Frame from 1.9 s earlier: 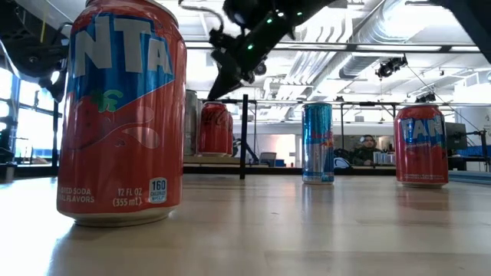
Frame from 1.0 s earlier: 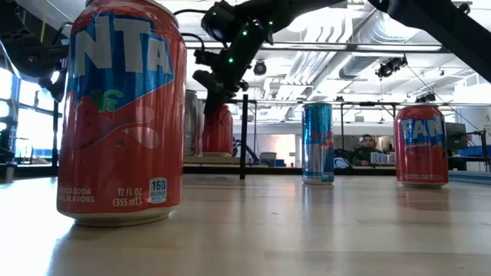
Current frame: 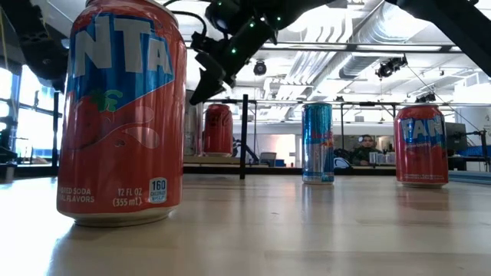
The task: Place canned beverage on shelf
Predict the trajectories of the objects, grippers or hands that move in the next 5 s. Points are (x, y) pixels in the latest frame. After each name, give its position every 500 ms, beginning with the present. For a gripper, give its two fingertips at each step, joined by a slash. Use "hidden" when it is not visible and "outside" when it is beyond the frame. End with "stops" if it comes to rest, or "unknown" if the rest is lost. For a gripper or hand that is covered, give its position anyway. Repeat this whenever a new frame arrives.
slim blue Red Bull can: (318, 143) (318, 143) (318, 143) (318, 143) (318, 143) (318, 143) (318, 143) (318, 143) (318, 143) (313, 141) (308, 138)
robot's left gripper: (179, 115)/(179, 115) (185, 112)/(185, 112) (182, 98)/(182, 98) (182, 85)/(182, 85) (184, 83)/(184, 83) stops
robot's right gripper: (190, 102)/(190, 102) (190, 99)/(190, 99) (189, 96)/(189, 96) (206, 82)/(206, 82) (244, 70)/(244, 70) (254, 79)/(254, 79) (250, 56)/(250, 56) (281, 58)/(280, 59) (320, 69)/(317, 79) (320, 103)/(308, 106) (321, 111)/(308, 116)

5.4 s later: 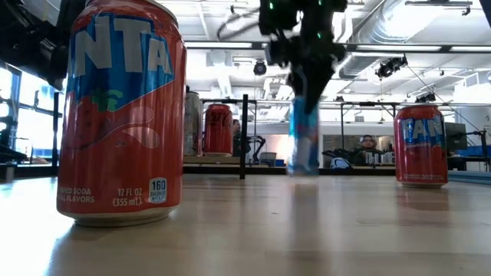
slim blue Red Bull can: (304, 136) (262, 135) (234, 136) (229, 141) (229, 141) (229, 141) (229, 141) (225, 141) (225, 140) (224, 142) hidden
robot's left gripper: (188, 80)/(188, 80) (186, 87)/(186, 87) (184, 96)/(184, 96) (182, 95)/(182, 94) (181, 96)/(181, 85) (187, 83)/(190, 72) (189, 87)/(191, 72) (208, 102)/(212, 95) (225, 109)/(230, 99) (230, 104)/(232, 96) (209, 76)/(205, 67)
robot's right gripper: (306, 115)/(299, 118) (250, 91)/(250, 96) (232, 114)/(233, 118) (222, 114)/(223, 116) (216, 63)/(216, 64) (267, 80)/(267, 80) (250, 108)/(250, 108) (242, 120)/(242, 120) (239, 116)/(239, 116) (239, 117)/(239, 117) (242, 121)/(242, 121)

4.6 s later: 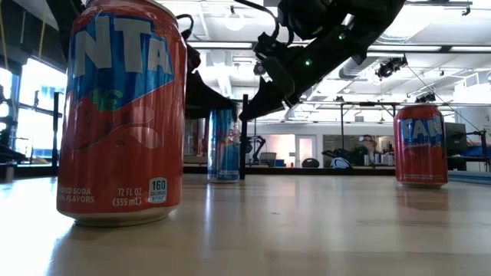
robot's left gripper: (229, 104)/(231, 96) (197, 64)/(192, 55) (165, 67)/(165, 64) (158, 87)/(159, 85) (163, 100)/(165, 99) (162, 99)/(167, 99) (153, 87)/(162, 87) (157, 74)/(161, 72) (138, 107)/(139, 107) (138, 107)/(138, 107) (147, 104)/(147, 104)

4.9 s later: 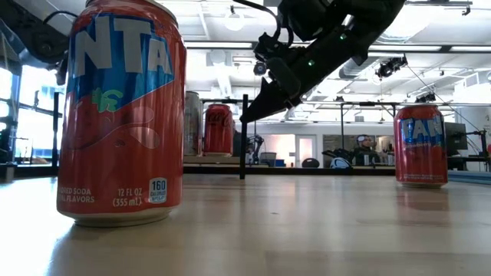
robot's left gripper: (146, 99)/(146, 99) (142, 111)/(142, 111) (151, 113)/(151, 113) (147, 107)/(147, 107) (142, 123)/(142, 123) (157, 112)/(157, 112) (161, 122)/(161, 122) (150, 127)/(150, 127) (145, 124)/(145, 124) (149, 116)/(149, 116) (150, 118)/(150, 118)
robot's right gripper: (241, 120)/(241, 120) (243, 124)/(243, 124) (243, 124)/(243, 124) (245, 126)/(245, 126) (246, 128)/(246, 128) (244, 125)/(244, 125) (244, 125)/(244, 125) (247, 129)/(247, 129) (250, 131)/(250, 131) stops

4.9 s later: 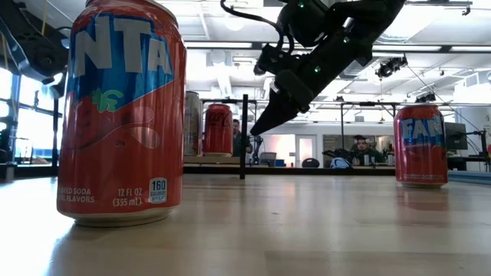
robot's left gripper: (152, 115)/(152, 115) (162, 112)/(162, 112) (171, 119)/(171, 119) (165, 123)/(165, 123) (165, 120)/(165, 120) (164, 102)/(164, 102) (171, 89)/(171, 89) stops
robot's right gripper: (251, 133)/(251, 133) (251, 133)/(251, 133) (251, 133)/(251, 133) (252, 134)/(252, 134) (252, 134)/(252, 134) (257, 99)/(257, 99) (298, 46)/(298, 46) (426, 3)/(429, 23) outside outside outside

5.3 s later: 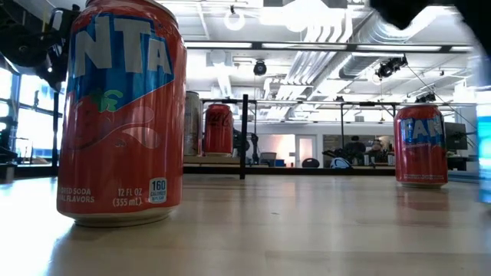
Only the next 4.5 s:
slim blue Red Bull can: (489, 129) (295, 84) (279, 102) (263, 121) (246, 139) (246, 139) (246, 139) (218, 139) stops
robot's left gripper: (174, 87)/(174, 87) (174, 80)/(174, 80) (171, 91)/(171, 91) (171, 91)/(171, 91) (170, 91)/(170, 91) (170, 91)/(170, 91) (171, 88)/(171, 88) (171, 88)/(171, 88) (170, 84)/(170, 84) (175, 101)/(171, 93)
robot's right gripper: outside (300, 50)/(300, 64) (261, 100)/(245, 101) (267, 104)/(250, 105) (255, 94)/(237, 94) (280, 82)/(279, 82) (267, 147)/(267, 147) (220, 122)/(220, 122) (251, 121)/(251, 121) (241, 117)/(241, 117)

